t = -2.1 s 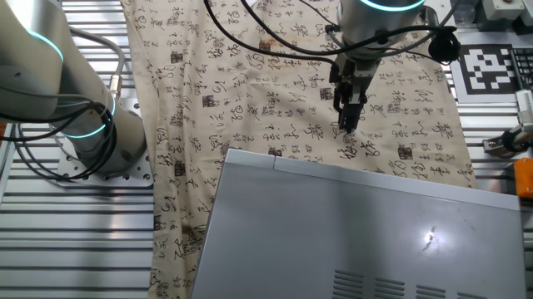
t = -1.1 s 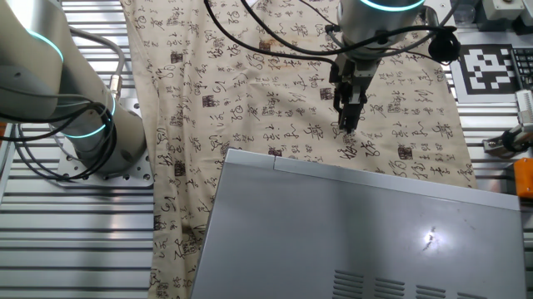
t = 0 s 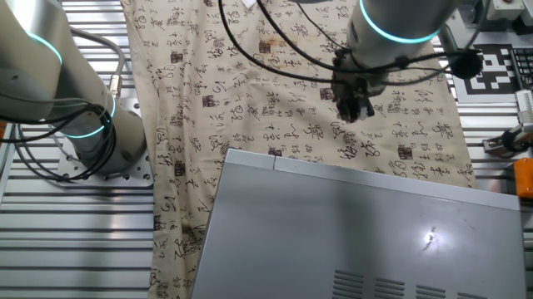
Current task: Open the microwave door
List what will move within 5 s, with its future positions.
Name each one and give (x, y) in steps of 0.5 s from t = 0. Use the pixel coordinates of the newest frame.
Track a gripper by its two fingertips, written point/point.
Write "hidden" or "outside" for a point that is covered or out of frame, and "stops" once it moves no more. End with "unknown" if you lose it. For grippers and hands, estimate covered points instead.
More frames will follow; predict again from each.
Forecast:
gripper: (336, 100)/(342, 118) (339, 108)/(339, 108) (339, 112)/(339, 112) (342, 124)/(342, 124) (340, 127)/(340, 127) (341, 129)/(341, 129) (339, 130)/(339, 130) (339, 131)/(339, 131) (332, 142)/(332, 142) (314, 153)/(314, 153) (311, 154)/(311, 154)

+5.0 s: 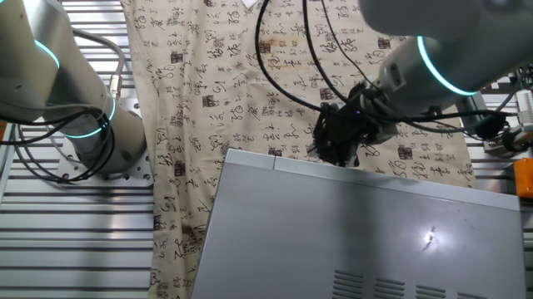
gripper: (311, 154)/(311, 154) (311, 154)/(311, 154) (312, 154)/(312, 154) (310, 154)/(310, 154) (311, 154)/(311, 154) (310, 155)/(310, 155) (303, 154)/(307, 164) (301, 157)/(304, 166) (296, 159)/(300, 168) (296, 158)/(299, 168) (299, 155)/(301, 164)

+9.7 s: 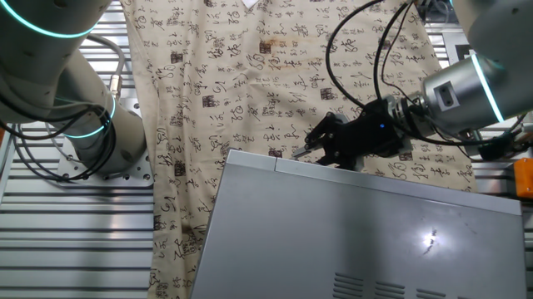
gripper: (295, 159)/(298, 169) (297, 158)/(299, 167) (296, 158)/(299, 168) (296, 159)/(298, 168) (299, 157)/(302, 167) (299, 156)/(303, 166) (300, 155)/(305, 164) (294, 159)/(300, 167) (291, 162)/(298, 170) (286, 166)/(293, 173) (285, 168)/(293, 174)

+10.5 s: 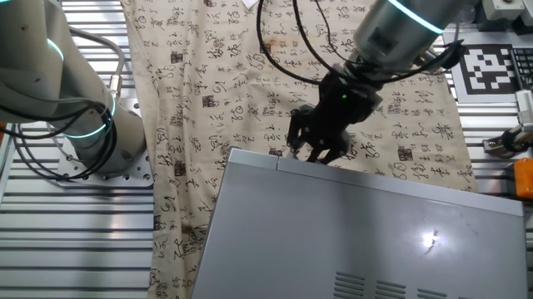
gripper: (291, 167)/(296, 171) (296, 155)/(304, 162) (289, 138)/(297, 144) (278, 130)/(287, 134) (274, 132)/(284, 134) (276, 144)/(286, 145) (286, 142)/(297, 143) (286, 148)/(296, 149) (291, 150)/(302, 151) (292, 154)/(302, 155) (291, 159)/(302, 160)

